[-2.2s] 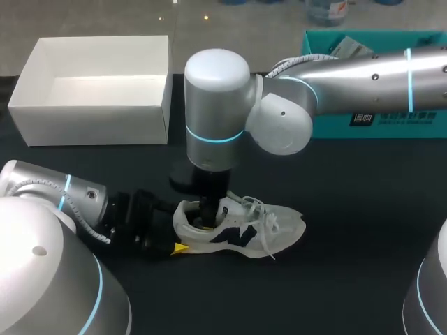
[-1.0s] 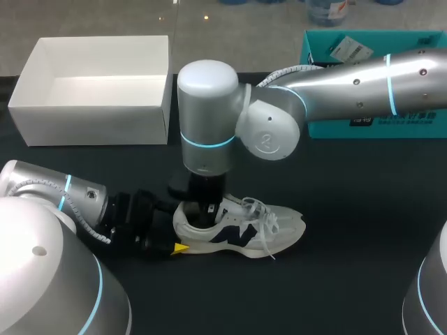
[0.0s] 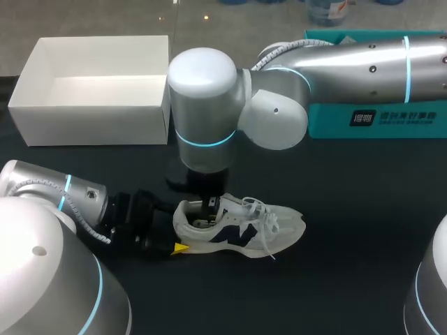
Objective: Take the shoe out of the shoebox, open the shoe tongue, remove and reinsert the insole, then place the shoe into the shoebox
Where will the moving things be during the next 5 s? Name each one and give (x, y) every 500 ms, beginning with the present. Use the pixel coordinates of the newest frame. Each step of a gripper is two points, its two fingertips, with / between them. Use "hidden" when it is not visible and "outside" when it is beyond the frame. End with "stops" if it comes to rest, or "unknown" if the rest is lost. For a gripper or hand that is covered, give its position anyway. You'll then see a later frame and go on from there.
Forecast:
white sneaker: (238, 228) (238, 227) (239, 225) (238, 226) (237, 227) (238, 226) (238, 227) (238, 226) (238, 226) (236, 221) (235, 219)
black insole: (236, 227) (236, 226) (236, 225) (236, 226) (236, 227) (236, 226) (236, 224) (235, 221) (234, 218) (229, 209) (222, 206)
robot's right gripper: (212, 215)/(212, 215) (210, 216)/(211, 213) (208, 223)/(212, 208) (204, 234)/(207, 221) (206, 230)/(206, 228) (204, 227)/(204, 225) (205, 219)/(205, 217) (210, 213)/(210, 211) (215, 203)/(215, 201) (207, 189)/(207, 187) (195, 184)/(195, 183)

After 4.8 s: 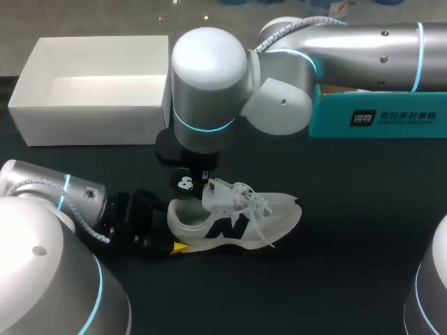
white sneaker: (234, 218) (235, 221) (238, 224) stops
black insole: (223, 204) (219, 209) (211, 206) stops
robot's right gripper: (199, 182)/(199, 180) (192, 191)/(193, 190) (185, 182)/(185, 180) (187, 194)/(189, 174) (189, 199)/(192, 168) (189, 199)/(192, 168) (189, 191)/(193, 163) (198, 190)/(201, 167) (201, 202)/(204, 180) (200, 198)/(202, 178) (199, 197)/(200, 181)

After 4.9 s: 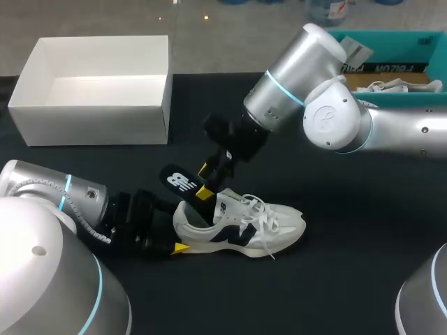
black insole: (210, 205) (211, 204) (208, 201) (198, 187) (188, 168) (180, 139) (178, 124) (183, 118) (188, 109) (202, 88) (218, 75)
robot's right gripper: (199, 198)/(201, 179) (199, 193)/(199, 188) (199, 185)/(199, 185) (189, 168)/(188, 168) (175, 148)/(175, 147) (165, 116)/(165, 116) (171, 108)/(171, 107) (171, 108)/(171, 107) (172, 99)/(172, 98) (194, 72)/(194, 71) (216, 57)/(217, 56)

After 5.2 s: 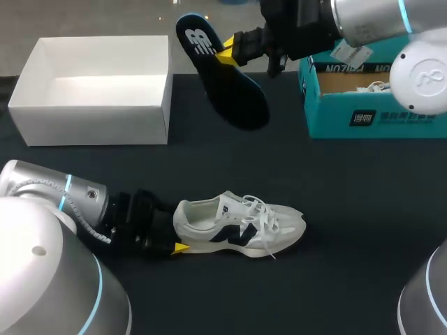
black insole: (224, 74) (226, 59) (228, 44) stops
robot's left gripper: (190, 220)/(188, 248) (190, 220)/(188, 248) (190, 220)/(188, 248) (190, 220)/(188, 248) (188, 218)/(185, 250) (171, 211)/(166, 245) (162, 195)/(152, 229) (158, 188)/(145, 223) (160, 184)/(148, 219) (178, 180)/(168, 214) (200, 179)/(194, 212)
robot's right gripper: (218, 56)/(218, 56) (222, 37)/(222, 36) (225, 17)/(225, 17) stops

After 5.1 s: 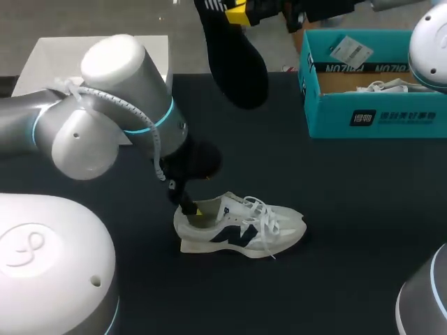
white sneaker: (238, 227) (238, 227) (238, 228) (238, 228) (237, 228) (232, 232) (209, 241) (201, 252) (196, 263) (197, 273) (203, 272)
robot's left gripper: (203, 181)/(197, 213) (212, 195)/(208, 220) (210, 208)/(209, 210) (210, 209)/(210, 211) (209, 207)/(208, 209) (208, 201)/(206, 202) (201, 198)/(199, 199) (200, 211)/(198, 211) (203, 223)/(201, 223) (207, 234)/(205, 235) (227, 220)/(204, 227)

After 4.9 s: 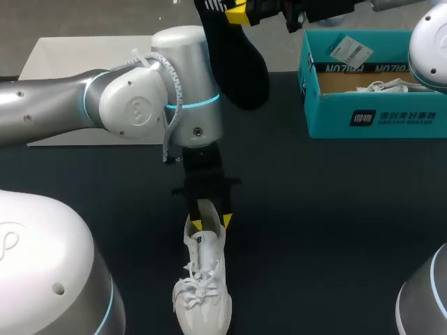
black insole: (231, 44) (231, 44) (231, 44) (231, 44) (231, 44) (231, 44) (231, 44) (231, 44) (231, 48) (229, 59) (228, 68)
robot's left gripper: (223, 226)/(205, 230) (219, 177)/(186, 197) (197, 150)/(171, 182) (188, 147)/(174, 186) (186, 141)/(179, 181) (191, 124)/(189, 159) (204, 114)/(204, 148) stops
robot's right gripper: (228, 16)/(228, 15) (228, 16)/(228, 15) (228, 16)/(228, 15) (228, 16)/(228, 15) (228, 16)/(228, 15) (228, 16)/(228, 15) (228, 16)/(228, 15) (228, 16)/(228, 15) (229, 17)/(230, 16) (232, 28)/(232, 28) (228, 42)/(228, 42)

